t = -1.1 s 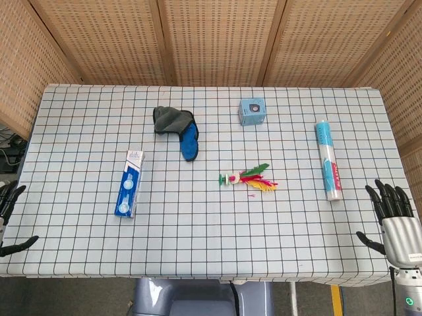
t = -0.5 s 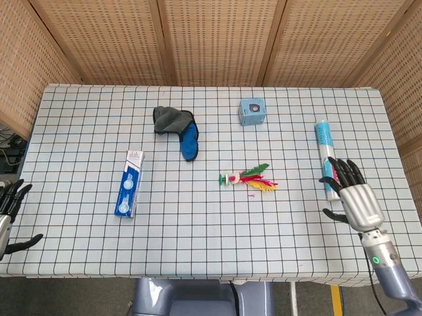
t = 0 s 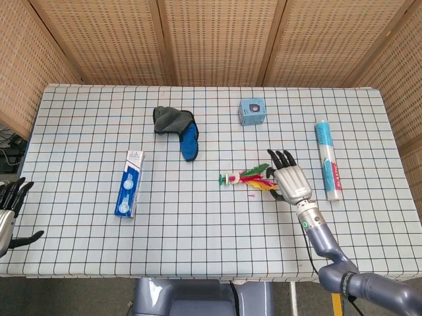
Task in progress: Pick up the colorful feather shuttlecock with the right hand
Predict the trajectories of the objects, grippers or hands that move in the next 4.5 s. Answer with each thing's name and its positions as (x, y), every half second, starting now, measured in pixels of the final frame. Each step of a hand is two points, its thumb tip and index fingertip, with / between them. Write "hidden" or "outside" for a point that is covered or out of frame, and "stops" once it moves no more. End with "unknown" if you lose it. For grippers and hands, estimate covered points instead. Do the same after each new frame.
colorful feather shuttlecock: (249, 178) (249, 178) (249, 178) (249, 178) (250, 175) (266, 169) (272, 168) (277, 167) (283, 166) (284, 165)
right robot hand: (270, 190)/(268, 176) (267, 188)/(265, 179) (267, 186)/(265, 180) (265, 182)/(265, 180) (266, 174)/(264, 172) (273, 162)/(272, 159) (272, 166)/(270, 163) (279, 175)/(276, 155) (311, 195)/(309, 150) (337, 215)/(339, 169)

